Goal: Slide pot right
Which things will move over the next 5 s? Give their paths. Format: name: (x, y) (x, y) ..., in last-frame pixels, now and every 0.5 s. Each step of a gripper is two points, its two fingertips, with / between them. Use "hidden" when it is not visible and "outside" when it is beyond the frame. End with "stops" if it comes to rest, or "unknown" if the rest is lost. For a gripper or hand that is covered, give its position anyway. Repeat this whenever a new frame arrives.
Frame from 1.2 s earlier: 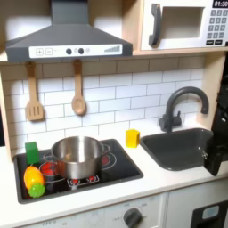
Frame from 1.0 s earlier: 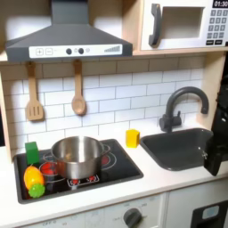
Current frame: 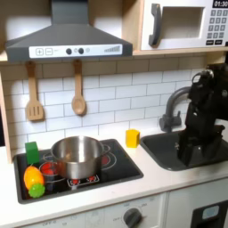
gripper: (184, 161)/(203, 156) (166, 151)/(184, 147) (142, 146)/(160, 142) (122, 142)/(139, 138) (106, 137)/(123, 134) (90, 138)/(107, 134) (81, 142)/(99, 138) (78, 148)/(95, 144) (74, 151)/(91, 147) (73, 153)/(90, 149) (75, 157)/(92, 153)

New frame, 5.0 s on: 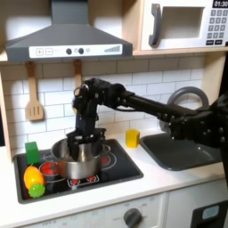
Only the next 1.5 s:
steel pot: (78, 157) (91, 155) (100, 156) (109, 156)
gripper: (75, 157)/(92, 153) (87, 157)/(104, 153) (97, 155)/(114, 152) (107, 157)/(124, 154)

